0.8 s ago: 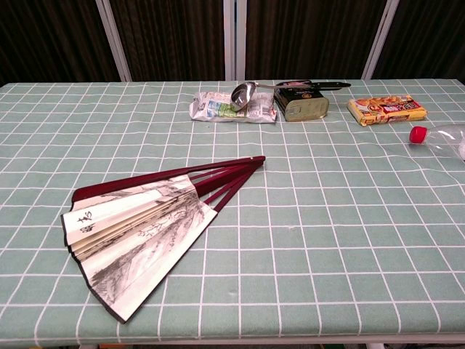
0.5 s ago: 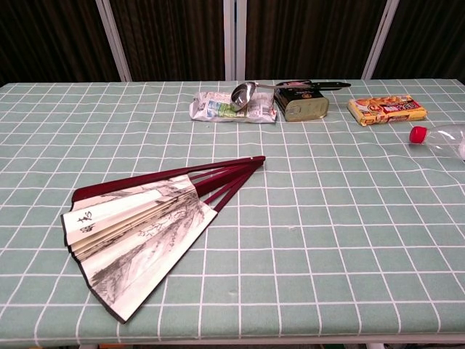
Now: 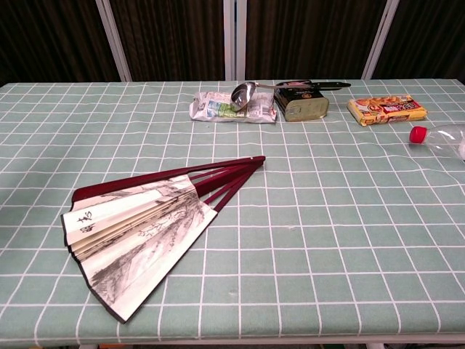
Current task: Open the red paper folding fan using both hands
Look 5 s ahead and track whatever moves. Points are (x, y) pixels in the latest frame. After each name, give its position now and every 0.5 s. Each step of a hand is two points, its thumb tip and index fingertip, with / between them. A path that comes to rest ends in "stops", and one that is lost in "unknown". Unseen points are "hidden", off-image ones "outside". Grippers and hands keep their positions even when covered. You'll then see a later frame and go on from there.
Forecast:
red paper folding fan: (149, 225) (149, 225) (149, 225) (149, 231) (144, 244) (138, 237) (100, 166) (129, 91) (149, 76) (150, 57) (184, 57)
left robot hand: outside (121, 187)/(155, 153) (132, 189)/(158, 166) (145, 193)/(164, 177) (149, 202)/(161, 189) (151, 192)/(155, 179) (127, 116)/(124, 104) (136, 31)/(122, 20) outside outside (126, 35)/(113, 20)
right robot hand: outside outside outside outside outside outside outside (360, 174)/(324, 151) (312, 120)/(285, 106) (257, 98)/(257, 87) (295, 54)/(293, 44)

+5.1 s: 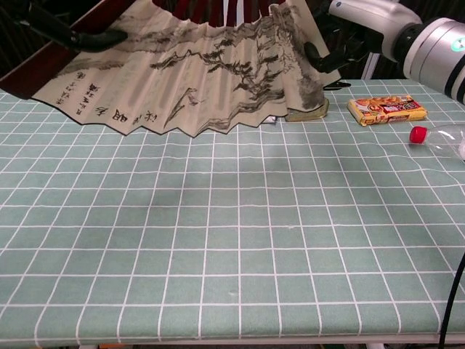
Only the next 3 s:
red paper folding fan: (193, 58) (214, 69) (238, 83) (246, 119) (237, 165) (230, 187) (229, 190)
left robot hand: (126, 35)/(113, 20) (125, 71)/(120, 53) (127, 105)/(120, 89) (129, 146)/(129, 131) (128, 203)/(182, 141) (122, 194)/(176, 112) outside
right robot hand: (307, 44)/(304, 33) (354, 24)/(350, 18) (386, 29)/(377, 21) (397, 77)/(381, 71) (392, 144)/(374, 87) (434, 168)/(413, 82) outside

